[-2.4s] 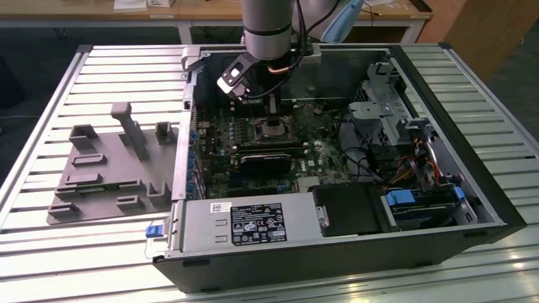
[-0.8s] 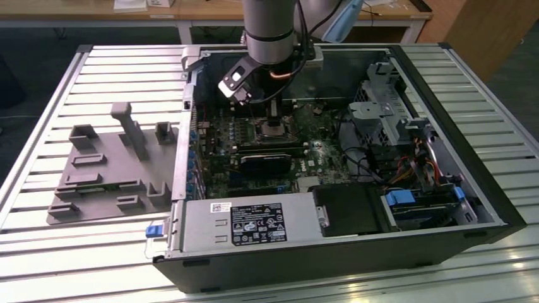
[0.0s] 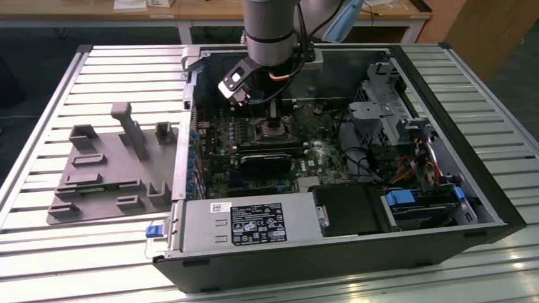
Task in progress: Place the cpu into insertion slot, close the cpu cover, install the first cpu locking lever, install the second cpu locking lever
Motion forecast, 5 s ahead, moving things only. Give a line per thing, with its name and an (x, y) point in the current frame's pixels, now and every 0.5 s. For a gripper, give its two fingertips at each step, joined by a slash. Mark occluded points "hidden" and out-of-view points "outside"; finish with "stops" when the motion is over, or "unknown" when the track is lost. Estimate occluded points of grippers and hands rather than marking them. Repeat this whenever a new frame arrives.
gripper: (274, 129)/(274, 129) (274, 130)/(274, 130) (274, 131)/(274, 130) (274, 131)/(274, 131) (274, 131)/(274, 131) (274, 131)/(274, 131) (274, 128)/(274, 128) (275, 124)/(275, 124) (275, 119)/(275, 119) (276, 114)/(276, 113) (276, 112)/(276, 112)

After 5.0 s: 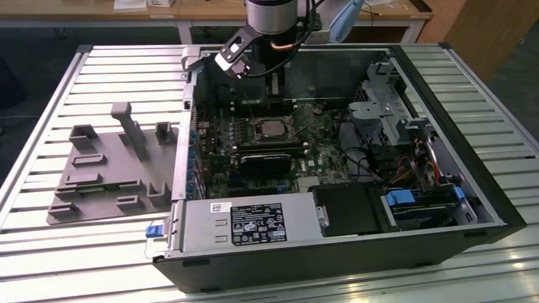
gripper: (276, 112)/(276, 112) (276, 112)/(276, 112) (276, 112)/(276, 112) (276, 110)/(276, 110) (277, 108)/(277, 108) (281, 108)/(281, 108) (285, 108)/(285, 108) (289, 108)/(289, 107) (294, 107)/(294, 107) (298, 107)/(298, 107) (302, 107)/(302, 107)

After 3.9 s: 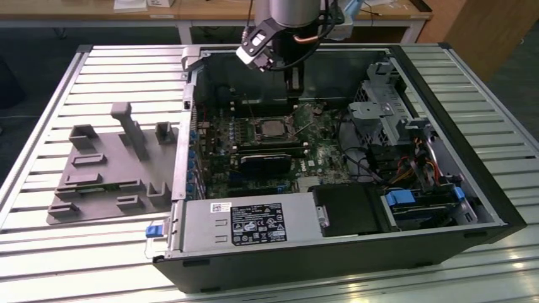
gripper: (293, 107)/(293, 107) (298, 107)/(298, 107) (302, 107)/(302, 107) (306, 107)/(306, 107) (312, 107)/(312, 107) (317, 106)/(317, 106) (320, 108)/(320, 108) (320, 110)/(320, 110) (320, 112)/(320, 112) (321, 114)/(321, 114) (320, 117)/(320, 117)

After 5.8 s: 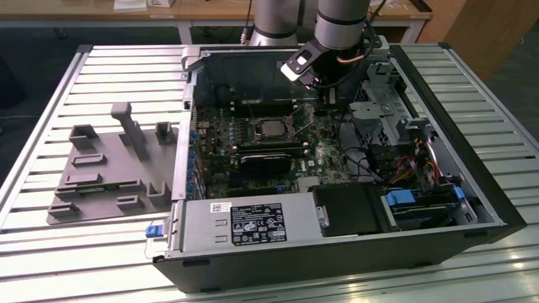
gripper: (319, 118)/(319, 118) (318, 119)/(318, 119) (315, 119)/(315, 119) (315, 119)/(315, 119) (316, 119)/(316, 119) (317, 119)/(317, 119) (318, 119)/(318, 119) (317, 119)/(317, 119) (314, 119)/(314, 119) (310, 119)/(310, 119) (306, 119)/(306, 119)

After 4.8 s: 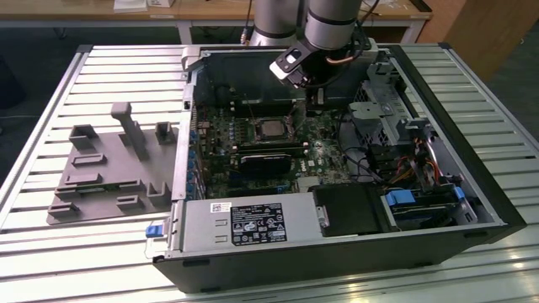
metal cpu socket cover: (297, 119) (294, 118) (291, 118) (288, 118) (283, 122) (277, 126) (273, 129) stops
gripper: (308, 119)/(308, 119) (303, 119)/(303, 119) (299, 119)/(299, 119) (295, 119)/(295, 119) (293, 120)/(293, 119) (292, 120)/(292, 119) (290, 120)/(290, 120) (289, 120)/(289, 120) (284, 121)/(284, 121) (278, 121)/(278, 121) (278, 121)/(278, 121)

